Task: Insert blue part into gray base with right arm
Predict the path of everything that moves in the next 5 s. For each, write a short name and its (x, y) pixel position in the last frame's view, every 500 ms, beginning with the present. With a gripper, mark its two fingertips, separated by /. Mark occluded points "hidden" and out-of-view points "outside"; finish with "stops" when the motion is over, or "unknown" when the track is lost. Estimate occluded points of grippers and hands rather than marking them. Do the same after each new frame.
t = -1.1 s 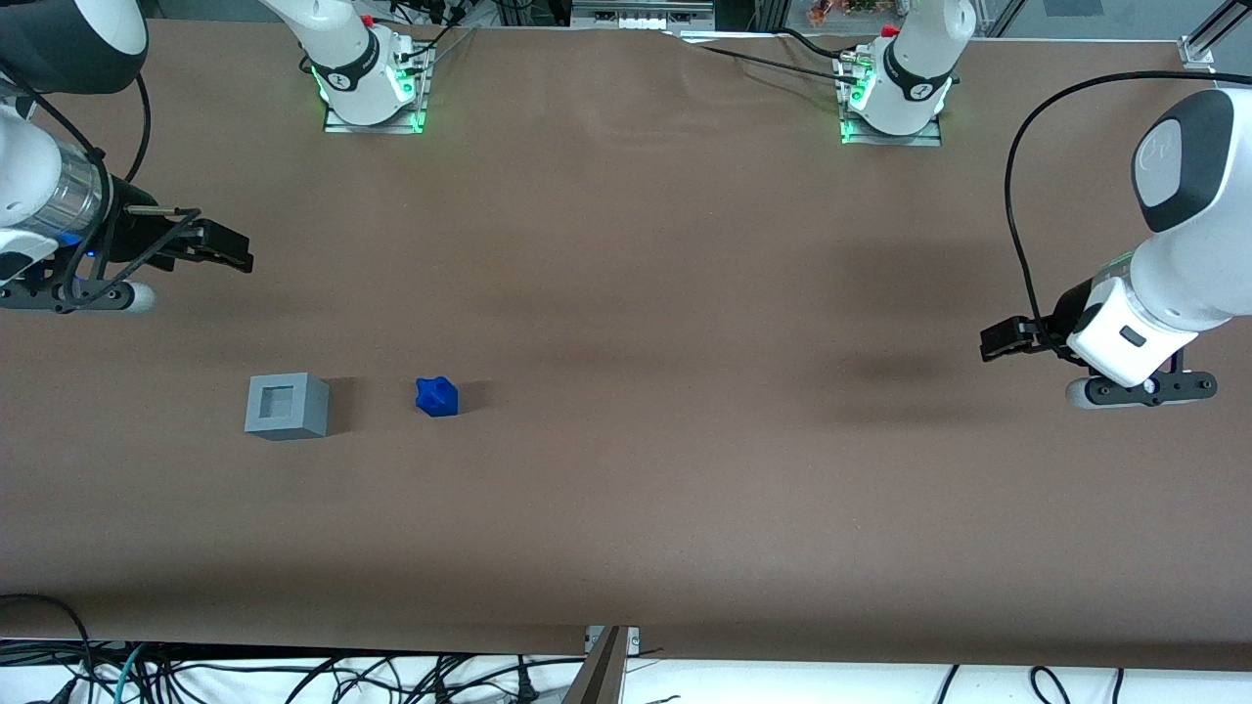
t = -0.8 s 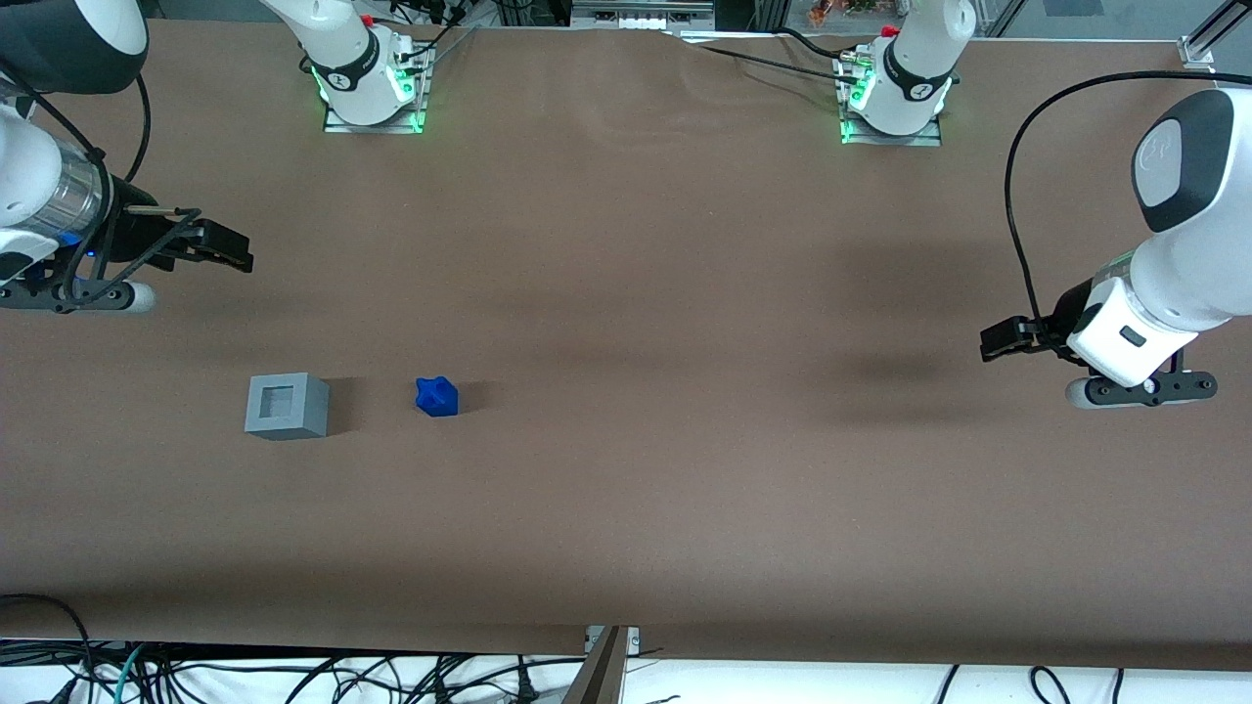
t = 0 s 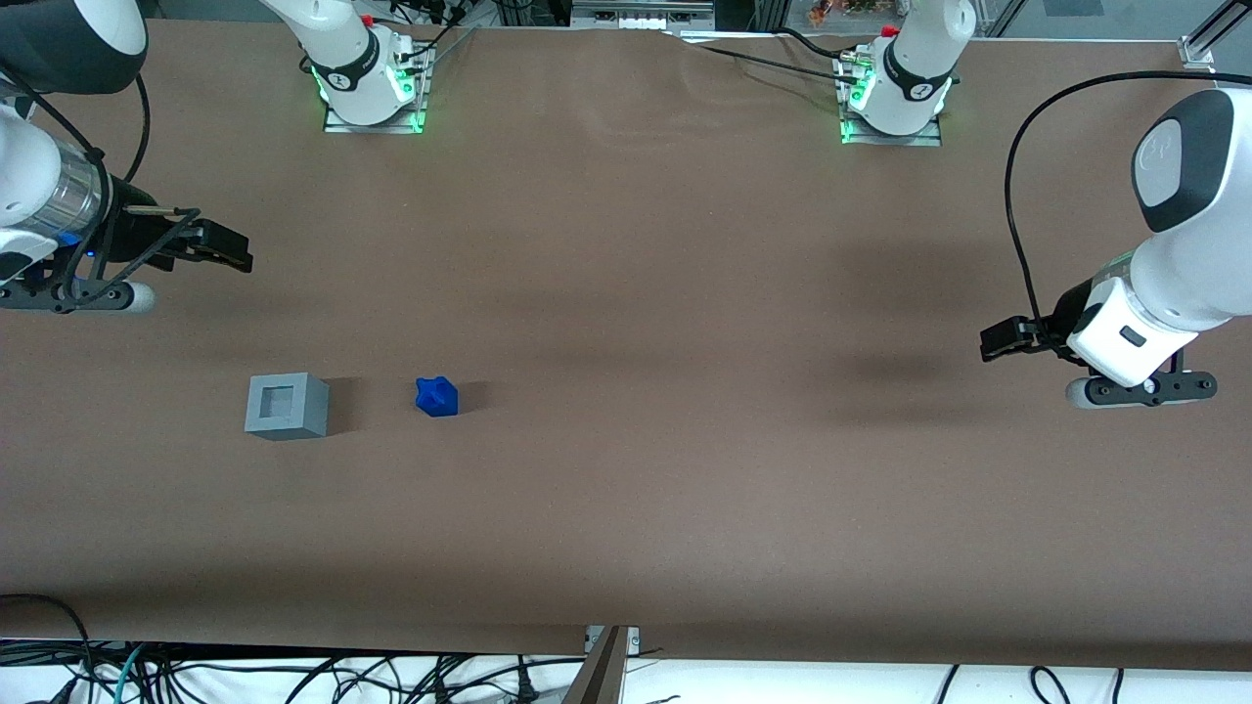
blue part: (436, 397) (436, 397) (436, 397) (436, 397) (436, 397) (436, 397) (436, 397) (436, 397) (436, 399) (387, 397) (320, 393)
left gripper: (252, 266)/(248, 244) (252, 266)/(248, 244) (252, 266)/(248, 244) (267, 273)/(263, 250) (381, 348)/(384, 326) (439, 382)/(441, 362) (462, 393)/(467, 371) (463, 397)/(471, 374) (456, 397)/(465, 374) (401, 395)/(407, 372) (330, 391)/(331, 371)

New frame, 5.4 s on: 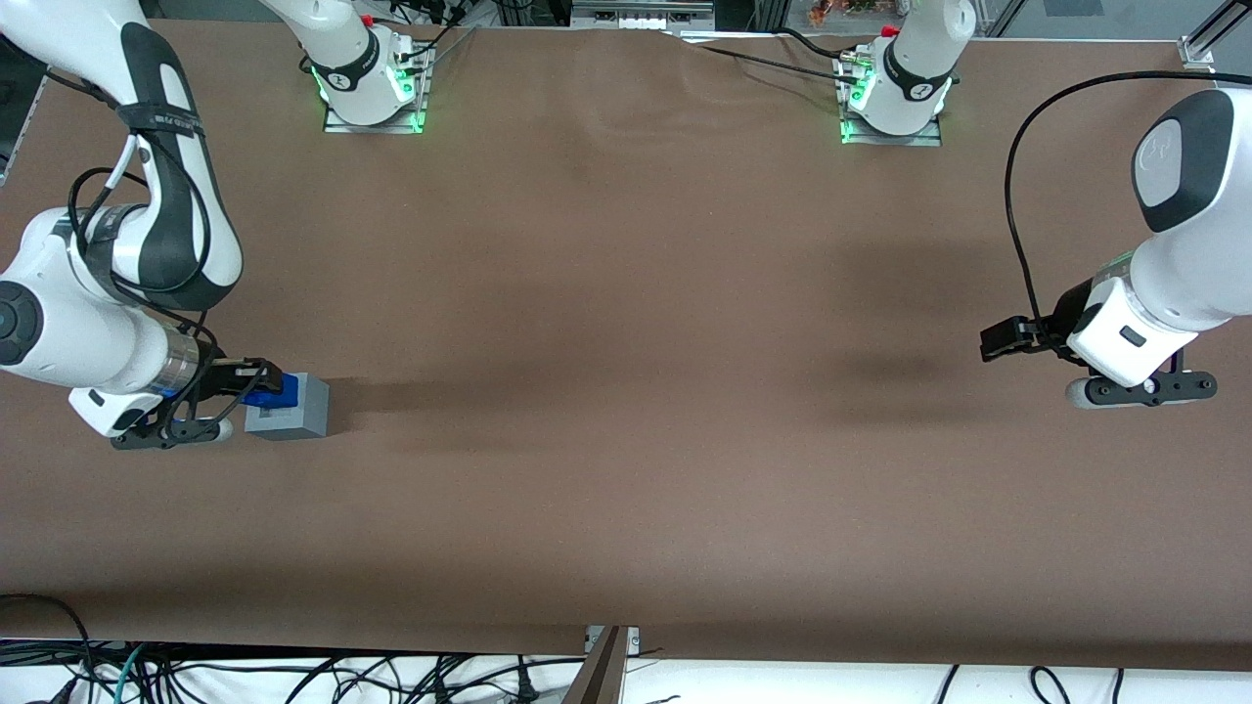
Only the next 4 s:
left gripper: (278, 389)/(276, 370) (269, 396)/(267, 376) (274, 397)/(272, 377) (270, 397)/(268, 377) (272, 399)/(268, 380) (272, 404)/(268, 385) (272, 409)/(268, 391) (260, 412)/(256, 395) (220, 346)/(216, 324)

